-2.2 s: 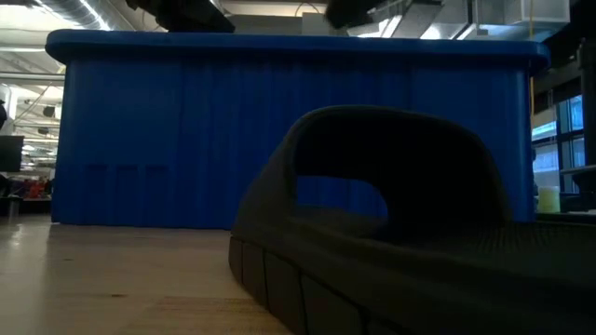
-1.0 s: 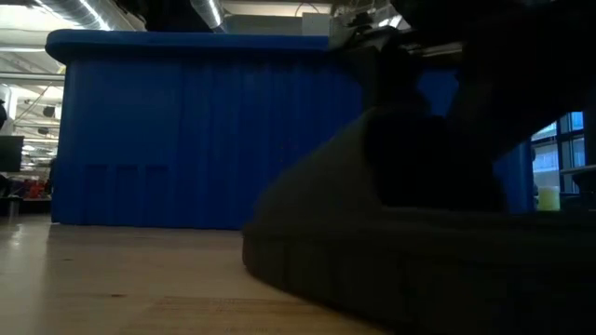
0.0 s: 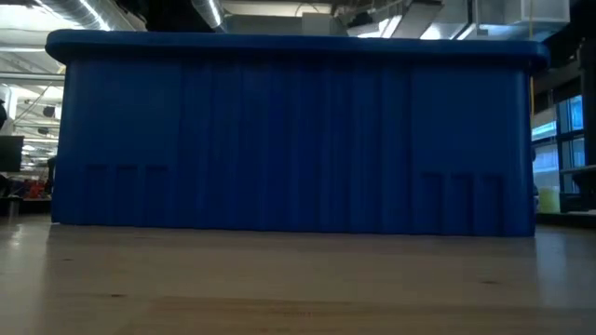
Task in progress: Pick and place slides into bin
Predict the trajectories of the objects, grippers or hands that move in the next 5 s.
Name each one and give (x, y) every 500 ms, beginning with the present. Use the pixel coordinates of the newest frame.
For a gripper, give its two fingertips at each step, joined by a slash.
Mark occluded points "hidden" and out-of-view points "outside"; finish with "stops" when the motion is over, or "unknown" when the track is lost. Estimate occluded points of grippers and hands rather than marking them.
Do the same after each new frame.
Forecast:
right gripper: outside outside (335, 65)/(359, 65) (339, 101)/(362, 101) (340, 111)/(363, 111) (340, 114)/(367, 114) (340, 116)/(372, 116) (335, 112)/(372, 112) (333, 102)/(372, 102) (331, 84)/(372, 84) (335, 93)/(372, 93)

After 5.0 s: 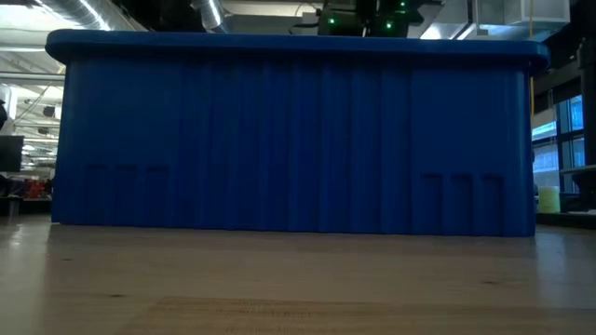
right gripper: (335, 93)/(372, 93) (335, 93)/(372, 93) (335, 98)/(368, 98) (343, 83)/(375, 83) (345, 79)/(377, 79) (341, 87)/(377, 87) (342, 92)/(381, 92) (344, 95)/(383, 95) (344, 98)/(383, 98) (338, 88)/(378, 88) (329, 74)/(371, 74)

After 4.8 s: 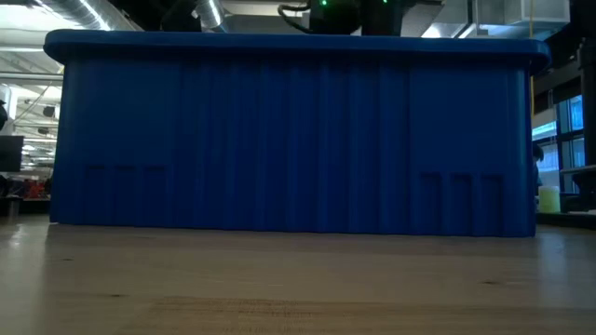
left gripper: (172, 65)/(210, 61) (172, 65)/(210, 61) (172, 65)/(210, 61) (172, 65)/(210, 61) (172, 65)/(210, 61) (172, 65)/(210, 61) (172, 65)/(210, 61) (172, 65)/(210, 61) (175, 59)/(207, 53) (175, 35)/(186, 22) (124, 39)/(142, 26)
right gripper: (331, 74)/(372, 74) (328, 73)/(368, 73) (330, 85)/(365, 85) (331, 98)/(363, 98) (335, 107)/(368, 107) (345, 116)/(377, 116) (345, 116)/(377, 116) (343, 113)/(375, 113) (338, 83)/(367, 87) (361, 28)/(380, 44) (420, 45)/(447, 55)

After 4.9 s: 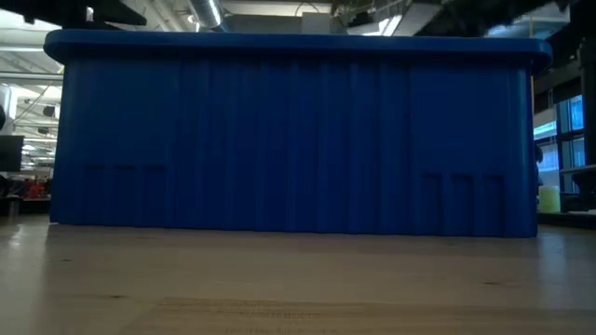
left gripper: (130, 33)/(146, 22) (98, 59)/(124, 40) (81, 79)/(111, 55) (86, 89)/(115, 66) (87, 90)/(114, 68) (79, 81)/(102, 63) (81, 92)/(102, 74) (83, 103)/(102, 84) (84, 112)/(102, 93) stops
right gripper: (410, 42)/(438, 51) (459, 59)/(484, 72) (490, 74)/(513, 88) (493, 84)/(516, 98) (494, 90)/(517, 104) (493, 91)/(517, 105) (492, 97)/(515, 111) (490, 103)/(513, 117) (489, 107)/(512, 121) stops

